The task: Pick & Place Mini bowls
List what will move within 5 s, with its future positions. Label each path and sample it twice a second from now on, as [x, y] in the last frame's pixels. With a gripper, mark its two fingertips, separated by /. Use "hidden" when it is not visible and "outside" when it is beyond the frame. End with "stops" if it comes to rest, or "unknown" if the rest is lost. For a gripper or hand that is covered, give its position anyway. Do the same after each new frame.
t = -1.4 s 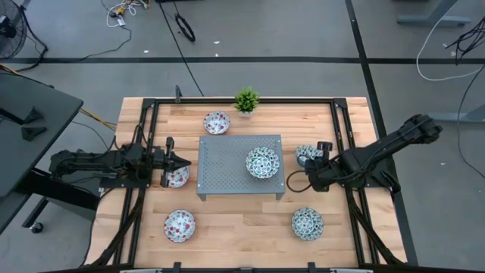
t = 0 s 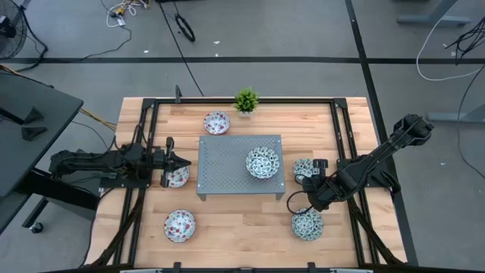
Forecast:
green patterned mini bowl: [307, 171] [306, 174] [306, 176] [305, 178] [305, 178] [306, 178] [306, 178] [306, 177] [307, 170] [307, 157] [299, 147]
robot's right gripper: [308, 183]/[308, 183] [307, 186]/[307, 185] [308, 190]/[308, 187] [308, 196]/[307, 188] [311, 196]/[309, 187] [310, 194]/[310, 191] [310, 194]/[310, 194] [311, 190]/[311, 190] [311, 180]/[311, 180] [313, 168]/[313, 167] [310, 153]/[310, 153]

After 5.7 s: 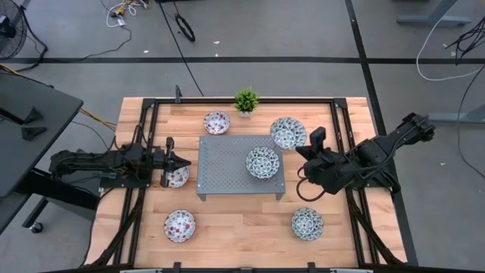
green patterned mini bowl: [288, 133] [272, 146] [265, 150] [264, 157] [264, 161] stops
robot's right gripper: [298, 148]/[298, 148] [285, 158]/[285, 158] [278, 162]/[278, 162] [277, 167]/[277, 167] [277, 171]/[277, 171] [276, 171]/[276, 171] [276, 171]/[275, 169] [279, 174]/[276, 168] [279, 172]/[278, 165] [278, 169]/[278, 169] [276, 171]/[276, 171]

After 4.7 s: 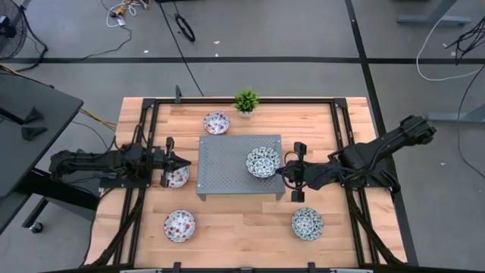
robot's right gripper: [276, 171]/[276, 171] [276, 170]/[276, 170] [277, 170]/[277, 170] [277, 170]/[277, 170] [276, 171]/[276, 171] [273, 173]/[273, 173] [274, 174]/[274, 174] [274, 173]/[274, 173] [282, 187]/[282, 187] [302, 194]/[302, 194] [312, 200]/[312, 200]

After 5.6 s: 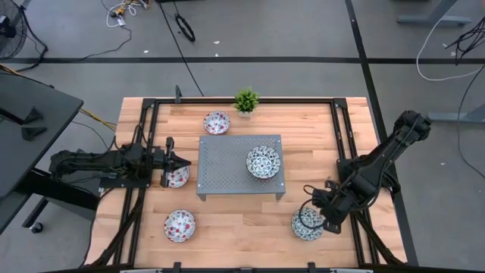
green patterned mini bowl: [307, 224] [307, 224] [307, 224] [307, 224] [307, 224] [307, 224] [305, 223] [304, 224] [299, 228] [288, 222] [280, 201]
robot's right gripper: [321, 215]/[321, 213] [320, 214]/[323, 210] [315, 217]/[319, 209] [311, 214]/[314, 205] [310, 214]/[313, 206] [311, 212]/[312, 209] [310, 210]/[310, 209] [308, 212]/[308, 212] [304, 216]/[304, 216] [292, 210]/[292, 210] [289, 189]/[289, 189]

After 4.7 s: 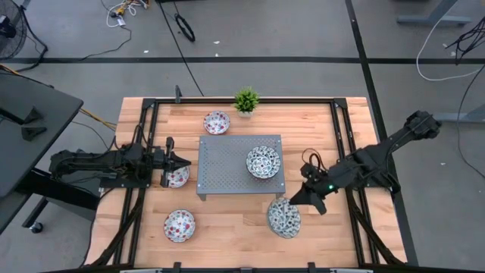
green patterned mini bowl: [283, 218] [278, 190] [271, 162] [269, 160] [267, 158] stops
robot's right gripper: [290, 203]/[290, 203] [287, 175]/[287, 175] [282, 149]/[282, 149] [279, 145]/[279, 145] [273, 145]/[273, 145] [275, 146]/[275, 146] [273, 147]/[273, 147] [272, 148]/[274, 146] [274, 145]/[277, 142] [284, 133]/[285, 130] [280, 136]/[280, 136]

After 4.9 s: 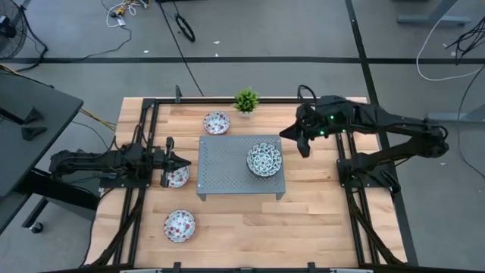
robot's right gripper: [281, 135]/[281, 134] [289, 135]/[289, 135] [308, 137]/[308, 137] [323, 135]/[323, 135] [342, 129]/[342, 129] [354, 124]/[354, 124] [360, 120]/[360, 119] stops

